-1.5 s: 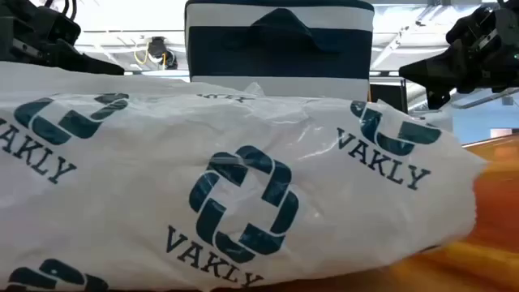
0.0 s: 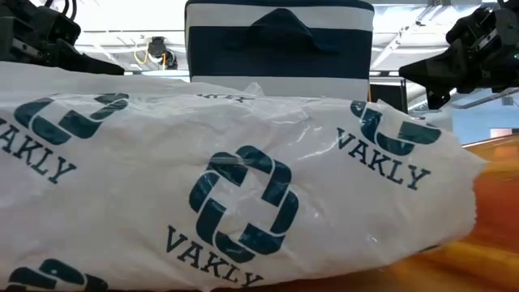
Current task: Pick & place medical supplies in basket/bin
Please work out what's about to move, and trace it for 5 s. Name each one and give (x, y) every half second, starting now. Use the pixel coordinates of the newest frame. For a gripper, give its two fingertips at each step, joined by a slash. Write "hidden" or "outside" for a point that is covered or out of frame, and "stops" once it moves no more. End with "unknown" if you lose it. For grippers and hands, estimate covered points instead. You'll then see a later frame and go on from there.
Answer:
robot's left gripper: (123, 73)/(120, 71) (123, 73)/(120, 71) (123, 73)/(120, 71) (123, 72)/(120, 71) (126, 67)/(123, 64) (135, 73)/(134, 72) (136, 75)/(135, 74) (137, 78)/(136, 77) (137, 79)/(136, 77) (137, 79)/(136, 78) (136, 86)/(136, 85)
robot's right gripper: (398, 96)/(398, 96) (398, 96)/(398, 96) (398, 96)/(398, 96) (398, 89)/(398, 89) (398, 93)/(398, 93) (399, 88)/(399, 88) outside (393, 13)/(367, 12) (489, 83)/(417, 64) (515, 124)/(419, 115) outside/(428, 186)

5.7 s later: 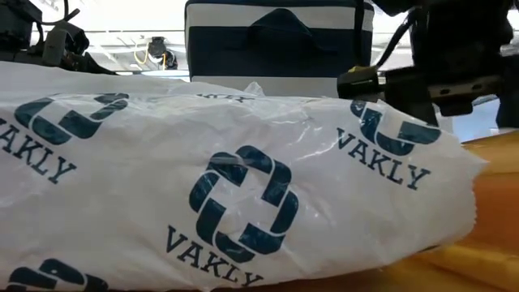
white medical tape roll: (503, 164) (457, 56) hidden hidden hidden hidden hidden hidden hidden hidden hidden
robot's right gripper: (490, 182)/(430, 183) (478, 106)/(419, 115) outside outside outside outside (274, 53)/(271, 56) (274, 147)/(270, 147) (286, 171)/(281, 170) (263, 91)/(261, 92) (254, 157)/(252, 156)

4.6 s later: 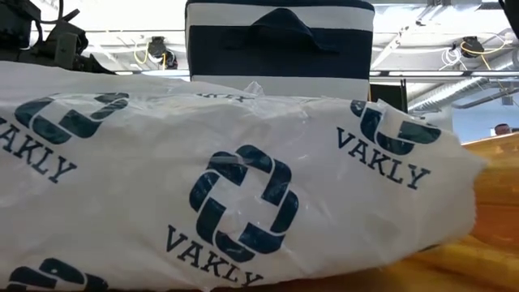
robot's left gripper: (137, 87)/(137, 86) (137, 86)/(137, 85) (137, 87)/(137, 86) (137, 89)/(137, 88) (137, 89)/(137, 88) (137, 91)/(137, 89) (137, 90)/(137, 89) (137, 73)/(137, 71) (139, 12)/(138, 9) outside outside
robot's right gripper: (255, 84)/(253, 85) (264, 179)/(261, 177) (271, 183)/(266, 180) (272, 107)/(269, 105) (328, 9)/(323, 14) (376, 30)/(376, 30) (383, 54)/(383, 54) (384, 60)/(384, 60) (383, 59)/(383, 59) (372, 80)/(372, 80) (373, 82)/(373, 82)

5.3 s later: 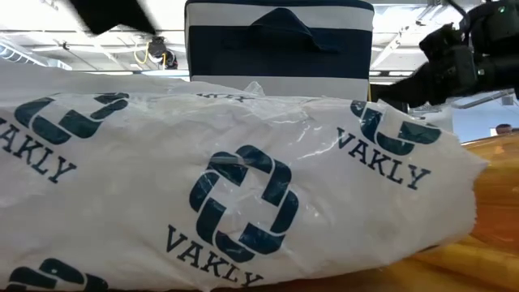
white VAKLY plastic package: (223, 182) (223, 182) (225, 182) (233, 183) (171, 112) (110, 40) hidden hidden hidden hidden hidden
orange pill bottle: (458, 225) (458, 225) (459, 225) (460, 225) (462, 218) (465, 211) (468, 209) (471, 209) stops
robot's left gripper: (164, 31)/outside outside outside outside outside outside outside outside outside outside outside
robot's right gripper: (375, 96)/(375, 96) (377, 108)/(377, 108) (377, 105)/(377, 105) (377, 106)/(377, 106) (377, 106)/(377, 106) (377, 108)/(377, 108) (377, 109)/(377, 109) (377, 109)/(377, 109) (377, 110)/(377, 110) (380, 118)/(380, 118) (380, 121)/(380, 121)

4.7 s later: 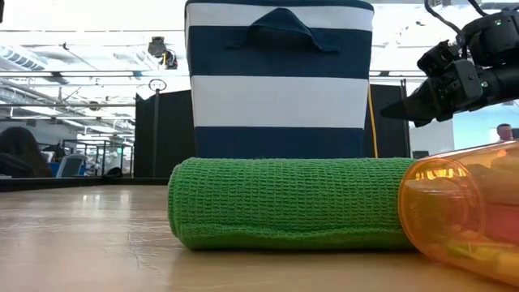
robot's left gripper: outside outside outside outside (266, 32)/(266, 32) (269, 103)/(269, 103) (268, 145)/(268, 145) (267, 167)/(267, 167) (272, 124)/(272, 124) outside outside
robot's right gripper: (380, 121)/(380, 121) (380, 120)/(380, 120) (381, 95)/(381, 95) (380, 91)/(380, 91) (380, 94)/(380, 94) (381, 97)/(381, 97) (381, 97)/(381, 97) (381, 96)/(381, 96) (381, 96)/(381, 96) (380, 94)/(380, 94) (380, 85)/(380, 85)

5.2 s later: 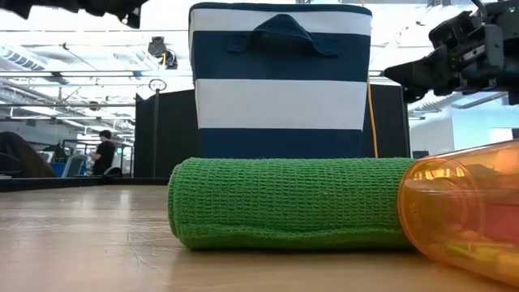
robot's left gripper: outside (131, 33)/(131, 33) (114, 26)/(114, 26) (119, 61)/(118, 61) (121, 61)/(118, 59) (121, 61)/(118, 59) (121, 61)/(118, 59) (121, 61)/(118, 59) (116, 30)/(112, 26) (124, 39)/(121, 35) (127, 42)/(124, 39)
robot's right gripper: (383, 82)/(383, 82) (383, 77)/(383, 77) (383, 75)/(383, 75) (384, 75)/(384, 75) (383, 75)/(383, 75) (383, 76)/(383, 76) (383, 74)/(383, 74) (397, 62)/(397, 62) (402, 48)/(401, 48) outside outside

